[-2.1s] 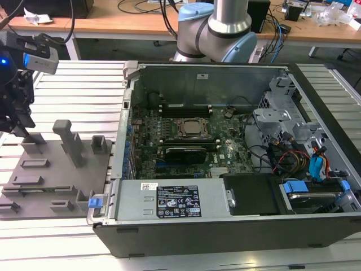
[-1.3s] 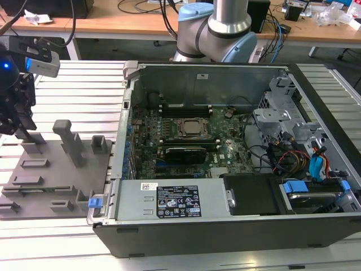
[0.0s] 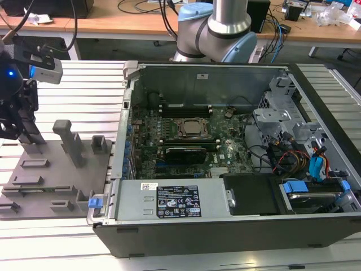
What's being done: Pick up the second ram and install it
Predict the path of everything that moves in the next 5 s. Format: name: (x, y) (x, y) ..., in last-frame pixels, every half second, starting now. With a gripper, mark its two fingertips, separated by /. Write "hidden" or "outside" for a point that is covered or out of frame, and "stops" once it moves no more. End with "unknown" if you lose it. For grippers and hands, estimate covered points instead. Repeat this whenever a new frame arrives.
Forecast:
black two-finger gripper: (31, 143)/(37, 134) (32, 144)/(38, 135) (33, 146)/(39, 137) (34, 147)/(40, 138) (35, 149)/(41, 140) (36, 150)/(42, 141) (37, 151)/(43, 142) (36, 155)/(42, 145) (34, 160)/(41, 150) (34, 163)/(41, 153) (35, 165)/(41, 155)

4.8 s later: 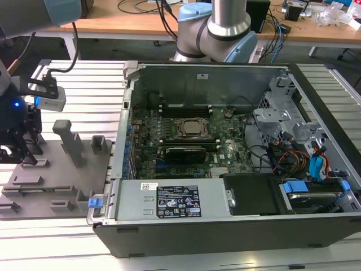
black two-finger gripper: (34, 164)/(41, 154) (35, 166)/(41, 156) (36, 168)/(42, 158) (36, 169)/(43, 159) (37, 171)/(43, 161) (37, 173)/(44, 162) (38, 175)/(44, 164) (38, 177)/(44, 167) (36, 181)/(42, 170) (35, 184)/(41, 173) (34, 186)/(41, 175)

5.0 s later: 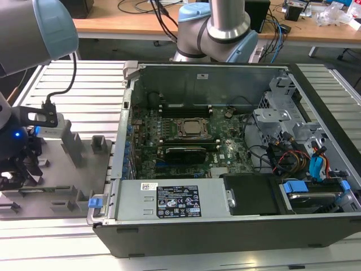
black two-finger gripper: (34, 186)/(41, 175) (35, 188)/(41, 177) (34, 191)/(41, 180) (36, 193)/(43, 183) (38, 195)/(44, 185) (38, 196)/(44, 185) (38, 196)/(44, 186) (38, 196)/(44, 186) (40, 192)/(42, 187) stops

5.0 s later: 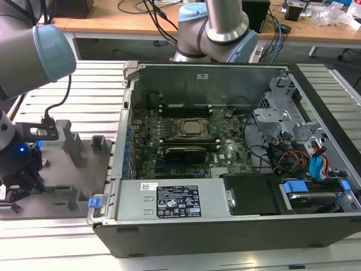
green RAM stick: (39, 190) (38, 189) (38, 188) (37, 186) (37, 185) (36, 184) (35, 181) (33, 179) (32, 176) (31, 174) (30, 171)
black two-finger gripper: (41, 191)/(42, 188) (40, 190)/(41, 187) (39, 188)/(40, 185) (39, 187)/(40, 184) (38, 186)/(39, 183) (37, 184)/(38, 182) (36, 182)/(37, 180) (34, 180)/(35, 177) (33, 177)/(34, 174) (31, 174)/(32, 171) (30, 172)/(31, 169)

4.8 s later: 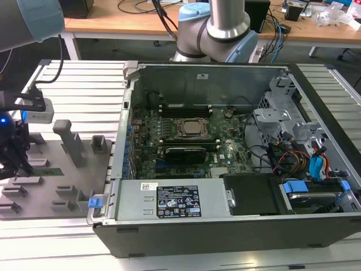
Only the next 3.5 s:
green RAM stick: (30, 172) (29, 169) (28, 167) (27, 164) (26, 161) (25, 159) (24, 155) (23, 154)
black two-finger gripper: (30, 173)/(32, 170) (29, 170)/(30, 167) (28, 167)/(29, 164) (26, 165)/(27, 162) (25, 162)/(26, 159) (24, 159)/(25, 156) (23, 156)/(24, 153) (22, 154)/(23, 151)

